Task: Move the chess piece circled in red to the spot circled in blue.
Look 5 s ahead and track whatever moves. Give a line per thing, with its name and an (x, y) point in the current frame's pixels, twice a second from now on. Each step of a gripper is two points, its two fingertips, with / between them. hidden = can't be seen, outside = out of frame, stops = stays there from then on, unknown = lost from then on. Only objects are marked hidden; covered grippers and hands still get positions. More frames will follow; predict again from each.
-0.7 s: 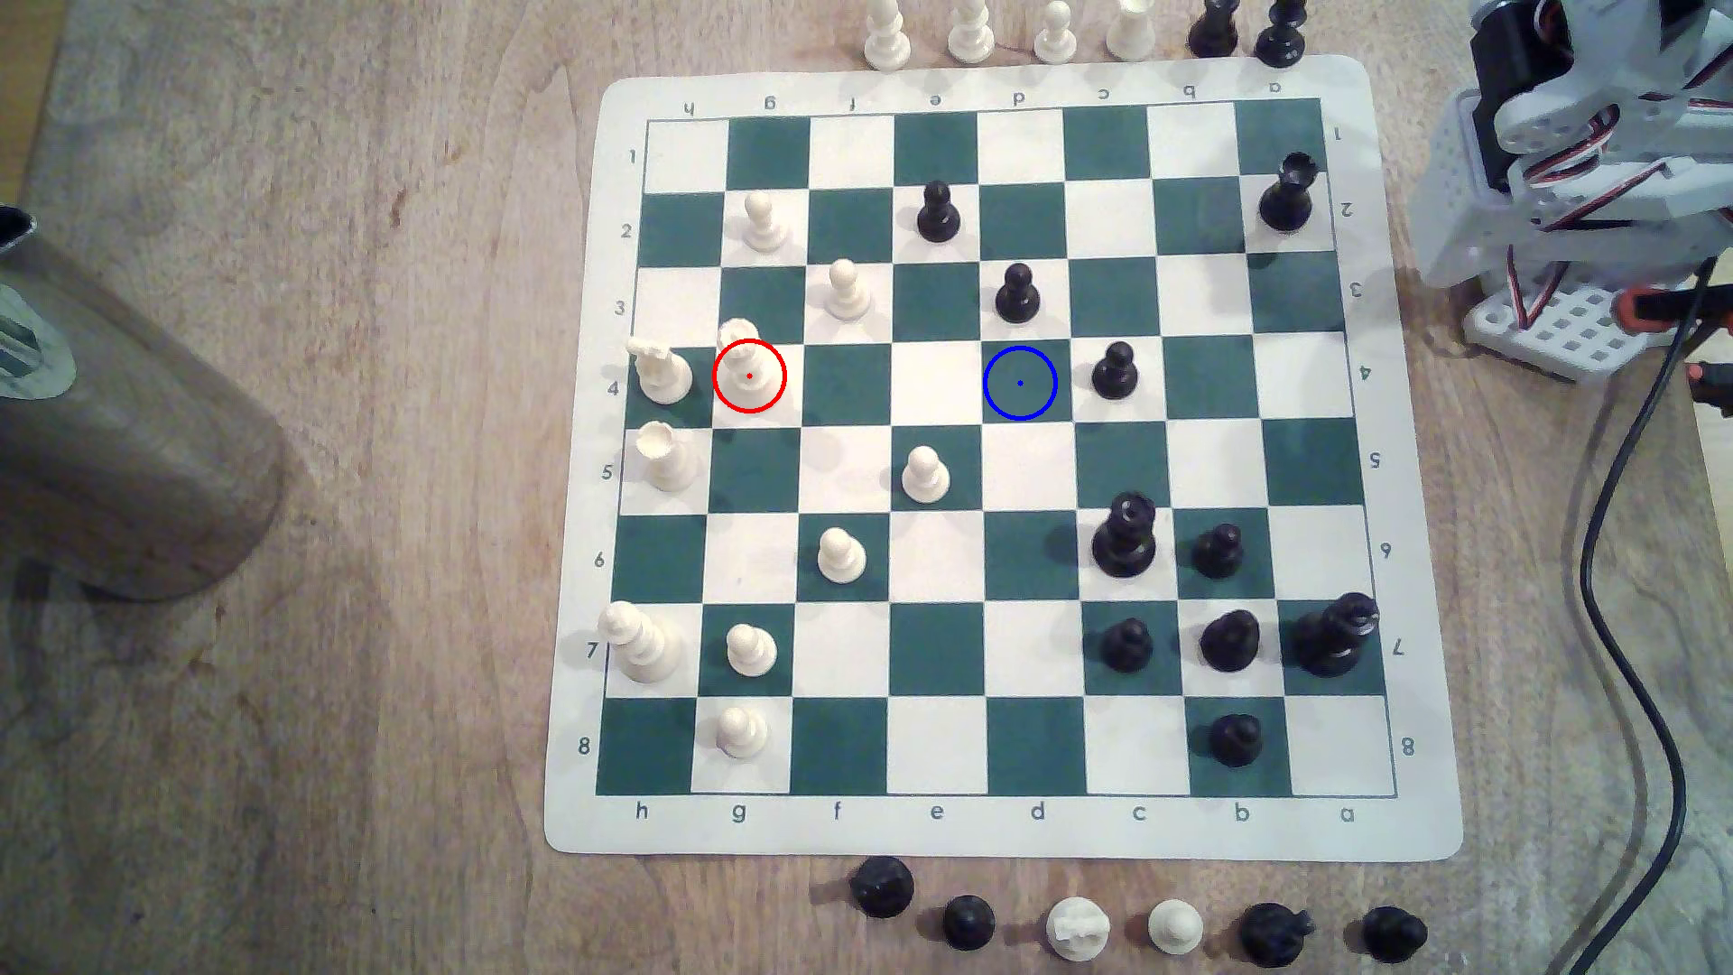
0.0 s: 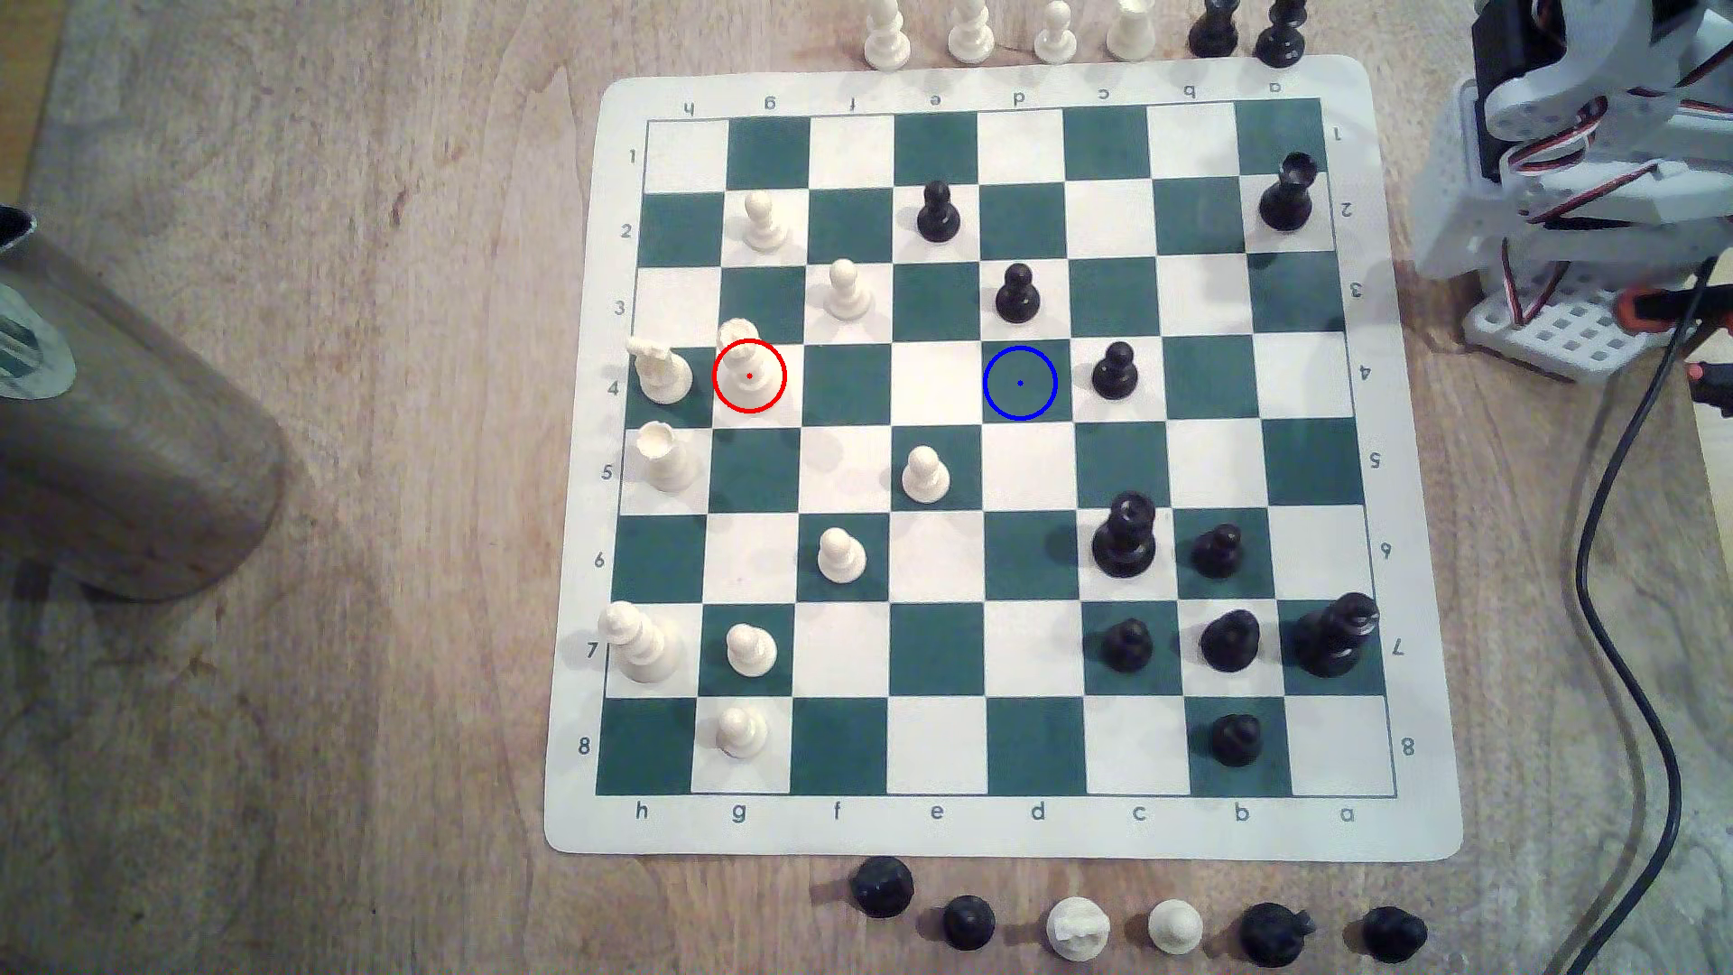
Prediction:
white robot gripper: outside outside outside (885, 222)/(856, 198) (819, 263)/(801, 234) (752, 303)/(746, 270) (685, 344)/(690, 306) (731, 374)/(739, 328) stops

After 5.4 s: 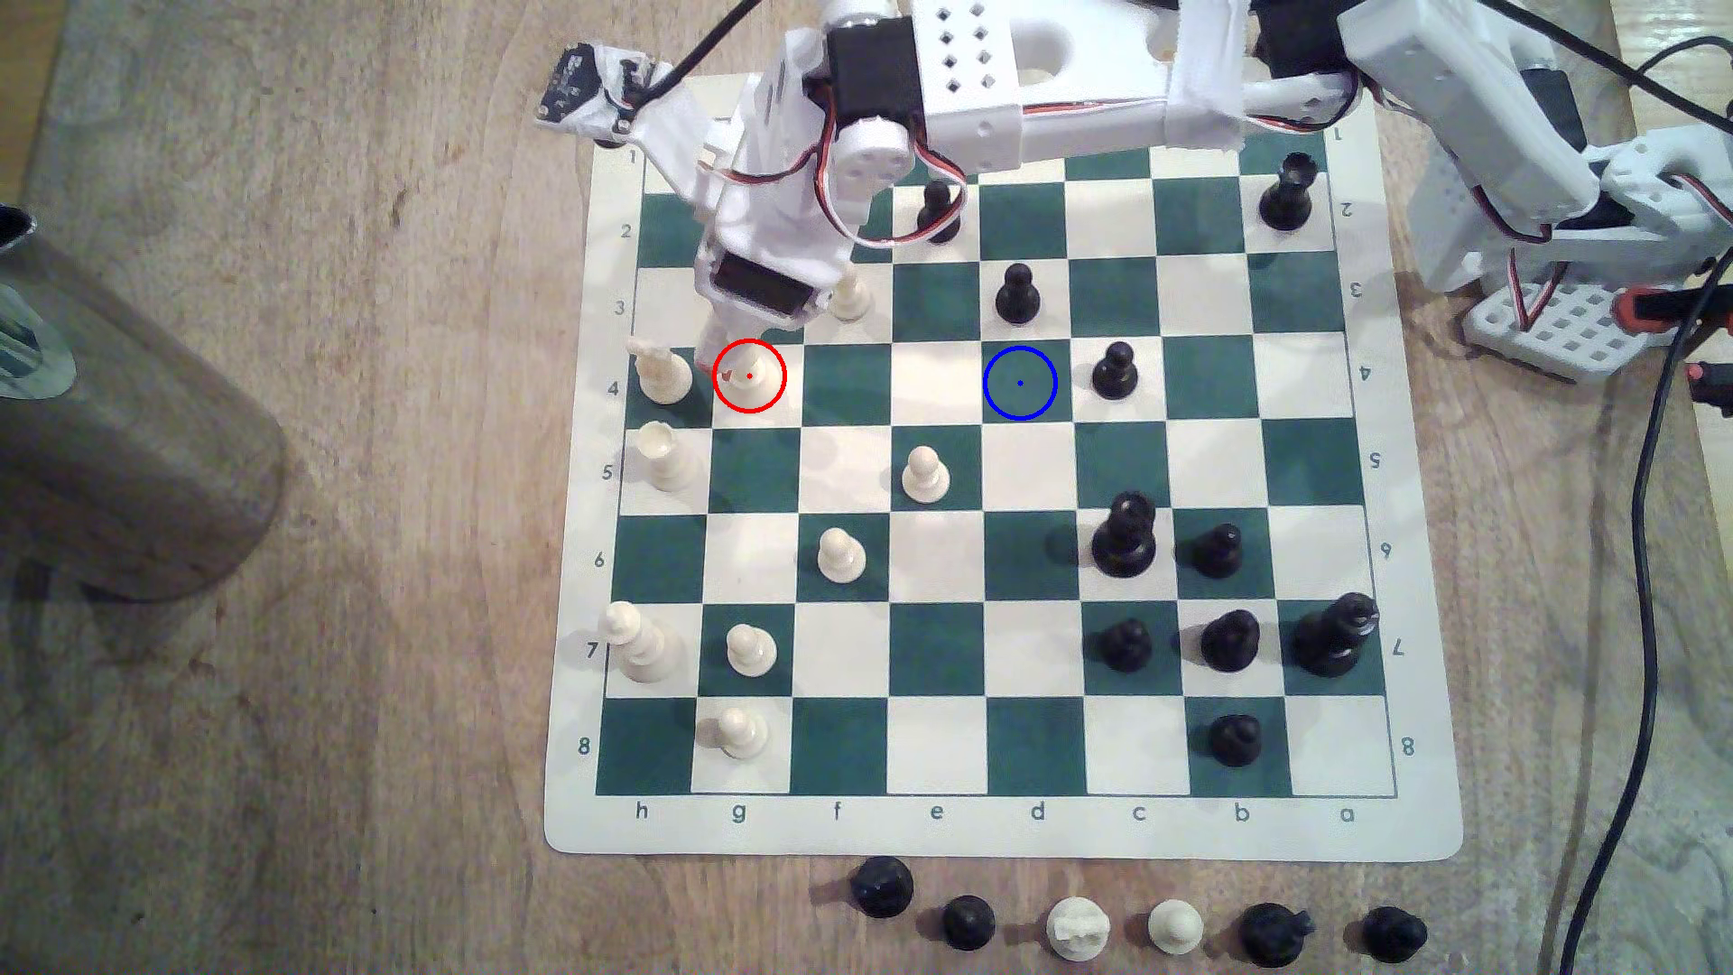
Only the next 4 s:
white chess piece: (747, 366) (747, 366) (747, 366) (765, 343) (871, 328) (1007, 336) (1018, 358) (1024, 371) (1024, 371)
white robot gripper: (723, 376)/(737, 330) (723, 382)/(742, 339) (734, 376)/(745, 347) (752, 352)/(763, 324) (859, 334)/(868, 309) (994, 339)/(1005, 314) (1010, 363)/(1018, 339) (1021, 379)/(1024, 352) (1032, 386)/(1027, 347)

